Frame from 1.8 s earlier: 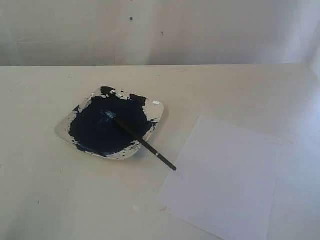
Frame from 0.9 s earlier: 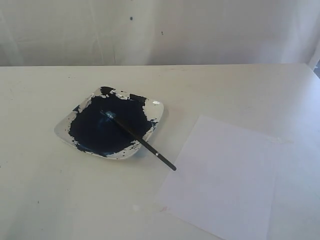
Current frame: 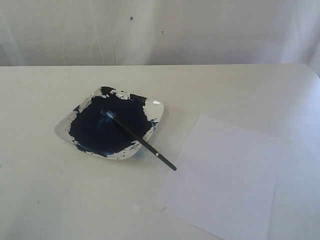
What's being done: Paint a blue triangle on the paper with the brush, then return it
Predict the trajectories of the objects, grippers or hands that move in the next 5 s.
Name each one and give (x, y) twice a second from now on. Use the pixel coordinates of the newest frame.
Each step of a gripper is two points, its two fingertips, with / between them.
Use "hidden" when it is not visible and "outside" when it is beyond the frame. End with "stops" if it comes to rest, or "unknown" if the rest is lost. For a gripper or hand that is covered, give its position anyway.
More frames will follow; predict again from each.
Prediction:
black-handled paintbrush: (139, 140) (139, 140) (139, 140) (139, 140) (139, 140) (139, 140) (140, 139) (145, 135) (150, 126) (151, 123) (151, 122)
robot's right gripper: outside (262, 122)/(262, 122) (162, 134)/(162, 134) (142, 141)/(142, 141) (135, 150)/(135, 150) (148, 162)/(148, 162) (149, 162)/(149, 162) (159, 156)/(159, 156) (166, 139)/(166, 139) (161, 104)/(161, 104) (150, 112)/(150, 112)

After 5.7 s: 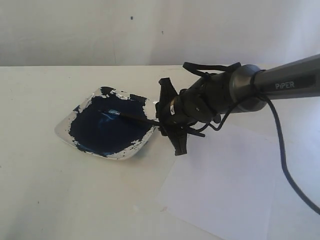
black-handled paintbrush: (151, 122) (152, 122) (152, 121) (152, 121) (150, 121) (147, 123) (145, 111) (152, 62) (143, 62) (140, 70) (129, 57)
robot's right gripper: (158, 115)/(161, 127) (165, 115)/(167, 127) (169, 115)/(171, 128) (167, 117)/(168, 129) (167, 121)/(168, 132) (167, 125)/(167, 129) (166, 113)/(166, 117) (166, 47)/(168, 50) (140, 40)/(143, 41) (136, 58)/(140, 58) (123, 30)/(127, 28)

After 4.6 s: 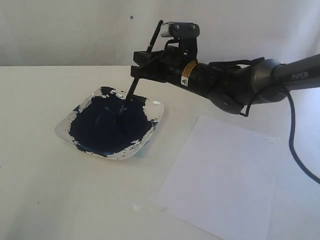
black-handled paintbrush: (139, 71) (126, 54) (121, 67) (116, 54) (117, 53) (135, 29) (193, 26) (256, 37) (267, 62) (268, 69) (258, 73)
robot's left gripper: outside outside outside outside outside outside outside (27, 66)/(29, 67) (167, 155)/(168, 156) (179, 184)/(180, 185) (179, 184)/(181, 186)
robot's right gripper: (136, 56)/(139, 55) (117, 38)/(121, 36) (108, 54)/(112, 52) (101, 39)/(105, 36) (100, 40)/(104, 37) (118, 14)/(122, 11) outside outside (259, 35)/(264, 33) (259, 43)/(263, 41) (247, 50)/(251, 49)

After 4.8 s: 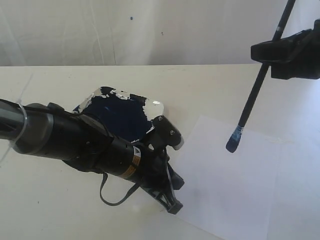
black-handled paintbrush: (262, 75) (251, 71) (244, 67) (238, 72) (232, 78) (238, 82) (246, 85) (255, 88) (256, 76) (257, 62) (247, 71)
robot's left gripper: (179, 184)/(181, 186) (180, 185)/(181, 186) (179, 191)/(180, 192) stops
robot's right gripper: (252, 51)/(256, 49) (240, 52)/(244, 50) (233, 52)/(237, 50) (226, 52)/(229, 50) (221, 59)/(224, 57) (222, 79)/(225, 76) (232, 79)/(235, 76) (244, 76)/(247, 73) (246, 72)/(250, 69) (242, 51)/(246, 48) (223, 57)/(228, 55)

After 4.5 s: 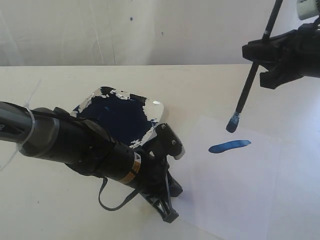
black-handled paintbrush: (257, 62) (247, 71) (237, 79) (226, 88) (228, 88) (229, 89) (227, 91) (230, 91) (231, 87) (233, 89) (253, 100)
robot's right gripper: (242, 51)/(246, 48) (223, 57)/(228, 55) (208, 67)/(213, 65) (217, 65)/(222, 64) (214, 69)/(219, 68) (220, 67)/(225, 66) (220, 66)/(224, 66) (224, 67)/(229, 67) (225, 59)/(230, 58) (223, 68)/(228, 67) (245, 78)/(251, 77)

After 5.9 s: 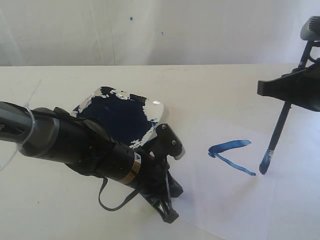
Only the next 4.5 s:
black-handled paintbrush: (286, 107) (276, 86) (293, 83) (289, 84) (285, 84) (282, 85) (280, 87) (278, 90) (281, 94) (287, 98)
robot's right gripper: (282, 80)/(288, 80) (270, 61)/(276, 61) (299, 56)/(305, 58) (285, 61)/(291, 62) (285, 61)/(291, 62) (283, 65)/(289, 66) (278, 69)/(284, 70) (280, 69)/(285, 70) (280, 77)/(286, 78) (286, 81)/(292, 82)

